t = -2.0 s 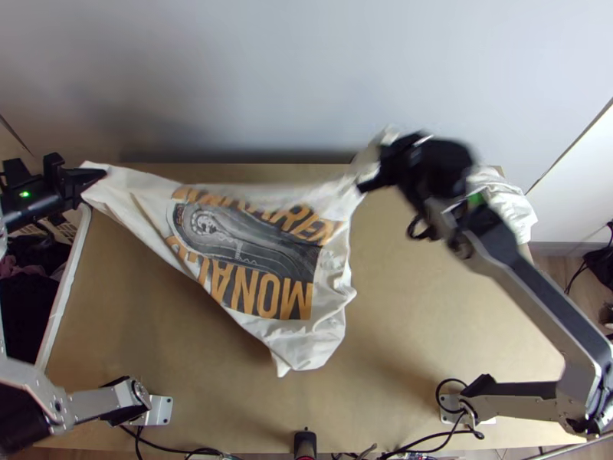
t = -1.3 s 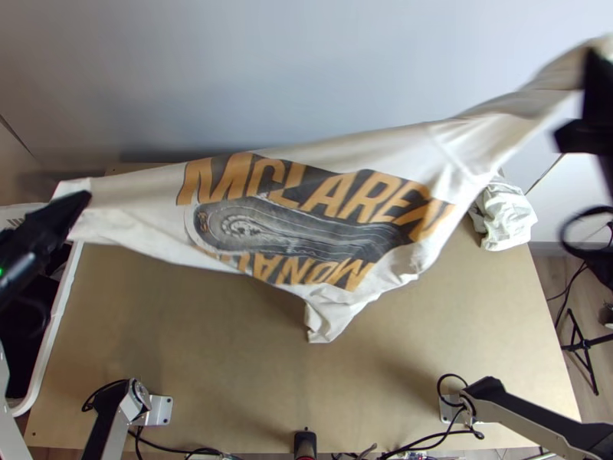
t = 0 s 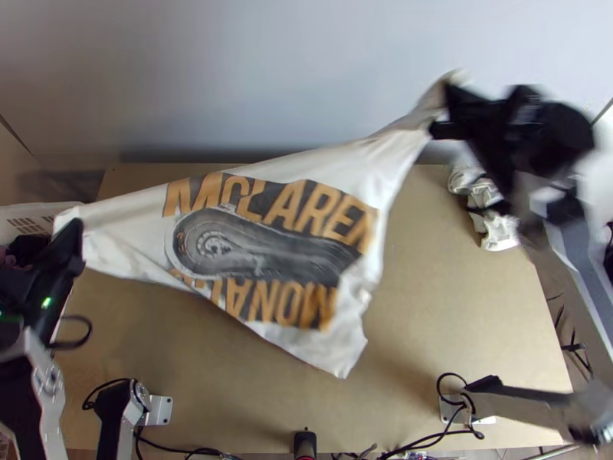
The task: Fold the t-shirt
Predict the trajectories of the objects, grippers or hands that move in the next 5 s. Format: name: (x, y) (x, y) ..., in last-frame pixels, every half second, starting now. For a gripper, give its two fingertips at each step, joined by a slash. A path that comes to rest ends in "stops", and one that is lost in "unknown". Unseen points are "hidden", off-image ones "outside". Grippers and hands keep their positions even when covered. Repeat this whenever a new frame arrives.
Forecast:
white printed t-shirt: (276, 244) (273, 249) (269, 254) stops
robot's left gripper: (82, 219)/(82, 219) (133, 220)/(133, 220) (135, 228)/(141, 224) (85, 244)/(107, 224) (102, 269)/(126, 253) (122, 284)/(147, 272) (110, 284)/(137, 271) (103, 288)/(132, 275) (102, 284)/(131, 271) (105, 289)/(133, 275) (108, 292)/(135, 279)
robot's right gripper: (441, 79)/(441, 79) (376, 143)/(376, 143) (366, 160)/(375, 161) (363, 178)/(394, 181) (343, 258)/(372, 256) (335, 322)/(360, 316) (333, 345)/(356, 335) (342, 345)/(366, 334) (337, 336)/(361, 327) (339, 317)/(341, 316) (352, 292)/(352, 292)

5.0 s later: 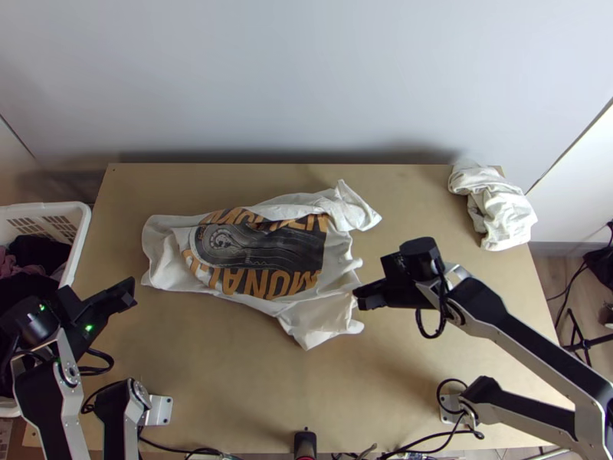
white printed t-shirt: (270, 255) (267, 238) (265, 238) (265, 238) (265, 238) (265, 238) (265, 238) (268, 237) (275, 234) stops
robot's left gripper: (108, 292)/(135, 279) (108, 291)/(135, 277) (127, 283)/(153, 274) (152, 291)/(177, 280) (175, 296)/(196, 288) (191, 282)/(191, 282) (168, 303)/(188, 296) (184, 287)/(186, 286) (179, 258)/(179, 258) (134, 225)/(134, 225) (132, 232)/(135, 222)
robot's right gripper: (352, 292)/(352, 292) (386, 221)/(386, 221) (375, 222)/(375, 222) (373, 220)/(373, 220) (374, 219)/(374, 219) (377, 221)/(377, 221) (376, 225)/(376, 225) (376, 219)/(376, 219) (379, 216)/(379, 216) (376, 221)/(376, 221) (376, 235)/(376, 235)

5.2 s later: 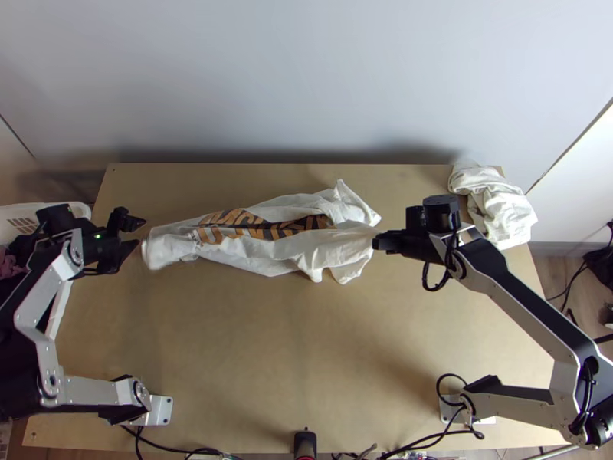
white printed t-shirt: (272, 236) (269, 237) (269, 237) (270, 236) (273, 234) (274, 228) (273, 220) (297, 217) (340, 272) (345, 290) (317, 277)
robot's left gripper: (140, 243)/(147, 221) (150, 256)/(164, 238) (144, 288)/(165, 276) (159, 288)/(180, 278) (171, 260)/(171, 260) (146, 230)/(146, 230) (129, 201)/(129, 201) (97, 199)/(97, 199) (28, 240)/(28, 240) (59, 252)/(59, 252) (107, 229)/(107, 229)
robot's right gripper: (375, 237)/(375, 237) (377, 236)/(377, 236) (376, 232)/(376, 232) (375, 224)/(375, 224) (378, 220)/(378, 220) (383, 215)/(383, 215) (399, 179)/(399, 179) (502, 124)/(502, 124) outside outside (439, 154)/(439, 154)

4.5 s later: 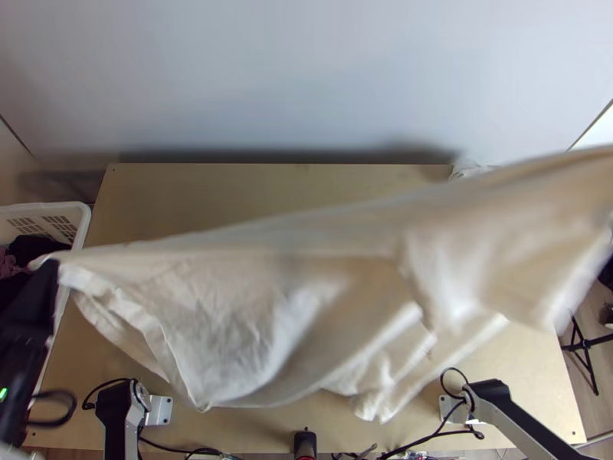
white printed t-shirt: (345, 290) (317, 277) (290, 263) (268, 252) stops
robot's left gripper: (59, 252)/(59, 252) (107, 229)/(107, 229) (144, 210)/(144, 210) (151, 182)/(151, 182) (144, 182)/(153, 174) (133, 207)/(151, 191) (145, 266)/(168, 258) (154, 297)/(178, 292) (162, 302)/(186, 298) (168, 305)/(192, 301) (167, 301)/(192, 298)
robot's right gripper: outside (439, 154)/(439, 154) (394, 174)/(394, 174) (383, 159)/(383, 159) (381, 158)/(382, 158) (377, 179)/(404, 185) (379, 244)/(407, 251) (381, 300)/(409, 305) (377, 327)/(405, 326) (362, 330)/(389, 328) (347, 331)/(376, 328)

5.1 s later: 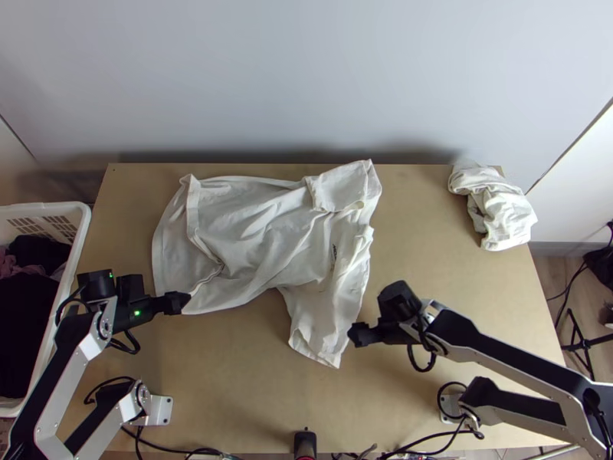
white printed t-shirt: (268, 247) (268, 247) (268, 247) (268, 247) (268, 247) (268, 247) (268, 243) (268, 228) (263, 220) (262, 218) (262, 214)
robot's left gripper: (167, 302)/(192, 298) (167, 302)/(192, 298) (179, 296)/(185, 295) (180, 294)/(193, 291) (181, 297)/(201, 295) (199, 300)/(200, 300) (192, 291)/(192, 291) (174, 255)/(174, 255) (138, 217)/(138, 217) (150, 199)/(150, 199) (151, 190)/(151, 190)
robot's right gripper: (345, 334)/(373, 330) (330, 353)/(358, 343) (321, 367)/(347, 354) (314, 364)/(342, 350) (315, 363)/(343, 350) (322, 357)/(335, 351) (333, 333)/(334, 332) (341, 258)/(341, 258) (351, 212)/(352, 211) (347, 180)/(347, 179) (350, 168)/(350, 168)

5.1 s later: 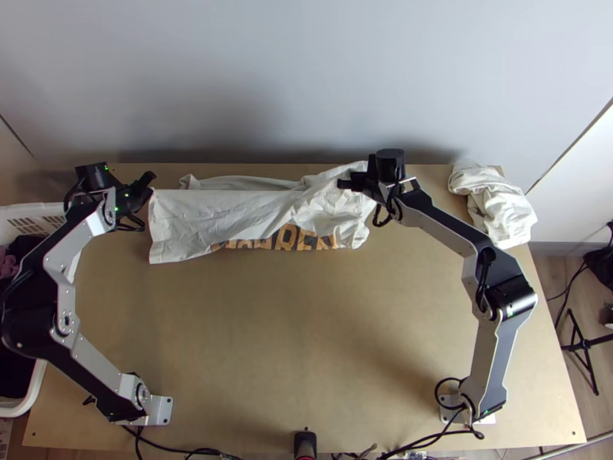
robot's left gripper: (151, 192)/(151, 192) (148, 215)/(166, 195) (139, 233)/(157, 212) (160, 234)/(174, 214) (142, 222)/(159, 207) (163, 221)/(180, 207) (153, 216)/(170, 203) (159, 220)/(178, 209) (171, 227)/(192, 220) (184, 226)/(184, 226) (179, 205)/(179, 205)
robot's right gripper: (352, 172)/(352, 172) (346, 192)/(372, 193) (353, 203)/(385, 198) (359, 205)/(393, 199) (361, 216)/(395, 211) (364, 219)/(398, 215) (366, 216)/(400, 213) (364, 214)/(398, 211) (366, 212)/(401, 209) (368, 208)/(403, 205) (369, 204)/(404, 202)

